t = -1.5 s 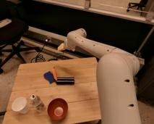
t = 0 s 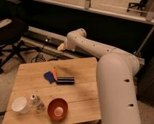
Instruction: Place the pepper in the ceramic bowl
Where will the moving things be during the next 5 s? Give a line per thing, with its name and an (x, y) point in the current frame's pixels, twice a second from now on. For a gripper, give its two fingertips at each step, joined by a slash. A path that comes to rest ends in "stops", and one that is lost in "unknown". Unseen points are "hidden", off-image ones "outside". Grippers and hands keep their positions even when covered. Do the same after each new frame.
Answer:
orange pepper: (54, 74) (54, 74) (54, 74) (54, 74) (54, 74) (54, 73) (53, 72) (53, 69) (56, 74) (59, 80) (60, 84)
robot's right gripper: (71, 50)/(57, 50) (71, 50)/(57, 51) (70, 52)/(56, 53) (65, 60)/(51, 64) (62, 67)/(48, 72) (58, 72)/(48, 75) (52, 71)/(49, 72) (49, 68)/(48, 68) (46, 65)/(45, 65) (52, 74)/(51, 74) (54, 80)/(54, 80)

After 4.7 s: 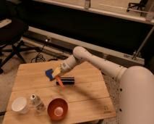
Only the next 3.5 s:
orange pepper: (60, 82) (60, 86) (60, 90) (58, 94) (57, 98) (55, 101) stops
robot's right gripper: (53, 77)/(53, 77) (55, 82)/(54, 81) (55, 84)/(54, 84) (52, 88)/(52, 88) (51, 91)/(51, 91) (49, 93)/(47, 95) (50, 92)/(47, 96) (50, 92)/(47, 96)

